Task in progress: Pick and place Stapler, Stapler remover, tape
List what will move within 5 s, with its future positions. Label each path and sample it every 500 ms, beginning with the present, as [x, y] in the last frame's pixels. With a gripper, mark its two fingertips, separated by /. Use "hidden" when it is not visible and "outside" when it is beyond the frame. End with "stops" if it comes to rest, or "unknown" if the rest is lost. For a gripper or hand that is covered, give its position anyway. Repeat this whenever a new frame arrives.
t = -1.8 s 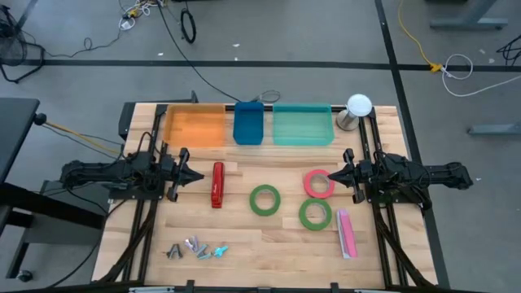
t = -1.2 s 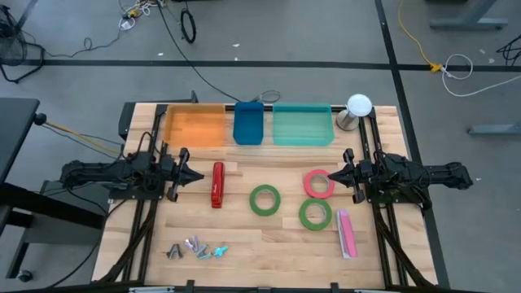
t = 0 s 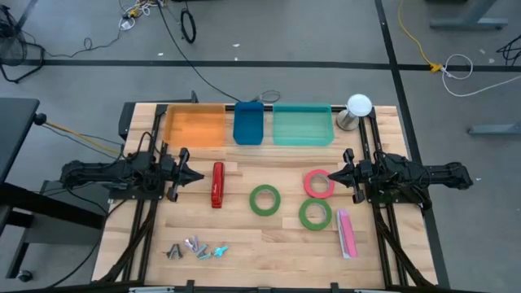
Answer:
robot's right gripper: [328, 177]/[328, 177] [328, 177]/[328, 177] [337, 162]/[337, 162] [344, 148]/[344, 148] [338, 138]/[338, 138] [316, 148]/[316, 148] [309, 159]/[309, 159] [306, 157]/[306, 156] [309, 171]/[309, 169] [310, 177]/[312, 168] [312, 179]/[312, 165]

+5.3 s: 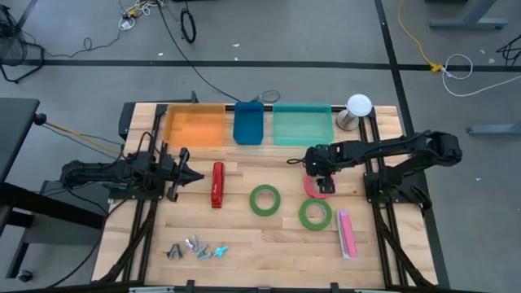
pink tape roll: [319, 184] [319, 184] [319, 184] [319, 184] [318, 185] [318, 185] [312, 182] [306, 161] [305, 135] [310, 116] [310, 115]
robot's right gripper: [316, 181]/[315, 168] [319, 183]/[319, 170] [319, 180]/[320, 170] [319, 178]/[319, 171] [319, 177]/[319, 172] [319, 177]/[319, 172] [313, 173]/[313, 168] [301, 155]/[302, 149] [309, 126]/[311, 122] [315, 104]/[318, 101] [316, 108]/[319, 105]

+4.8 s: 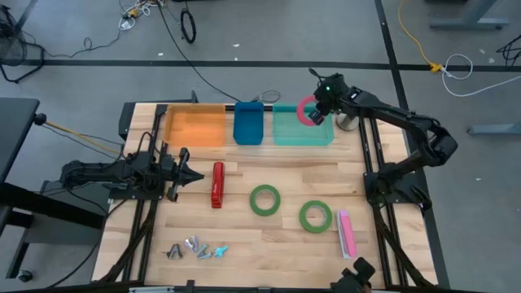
pink tape roll: [313, 111] [311, 118] [313, 121] stops
robot's right gripper: [317, 105]/[321, 101] [316, 113]/[319, 110] [320, 111]/[323, 108] [320, 113]/[324, 108] [318, 114]/[324, 107] [312, 116]/[317, 108] [305, 133]/[308, 124] [299, 161]/[299, 151] [306, 182]/[304, 172] [315, 199]/[312, 189] [314, 201]/[312, 191]

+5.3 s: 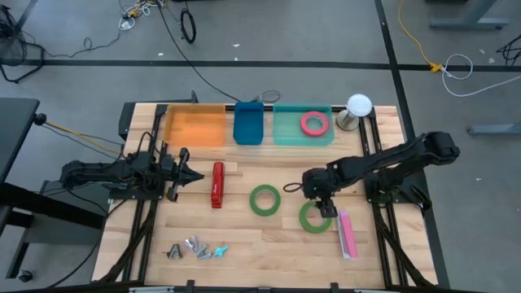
green tape roll: [315, 216] [315, 216] [315, 216] [315, 216] [315, 216] [307, 203] [297, 180] [294, 157] [291, 134] [288, 118] [289, 117]
robot's right gripper: [315, 207]/[313, 196] [314, 208]/[312, 196] [312, 210]/[310, 198] [312, 209]/[311, 199] [312, 207]/[311, 202] [309, 197]/[309, 193] [294, 167]/[295, 162] [290, 137]/[292, 133] [292, 124]/[294, 120] [292, 108]/[294, 105] [293, 110]/[296, 107]

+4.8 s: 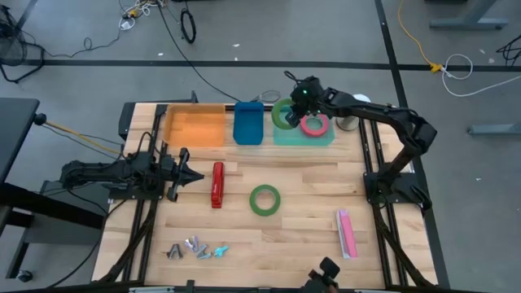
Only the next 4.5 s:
green tape roll: [287, 114] [291, 120] [290, 124] stops
robot's right gripper: [292, 107]/[294, 104] [297, 115]/[300, 112] [296, 118]/[298, 116] [294, 119]/[298, 116] [290, 123]/[297, 116] [287, 127]/[294, 120] [278, 136]/[283, 127] [271, 160]/[273, 149] [270, 172]/[272, 161] [264, 171]/[267, 161]

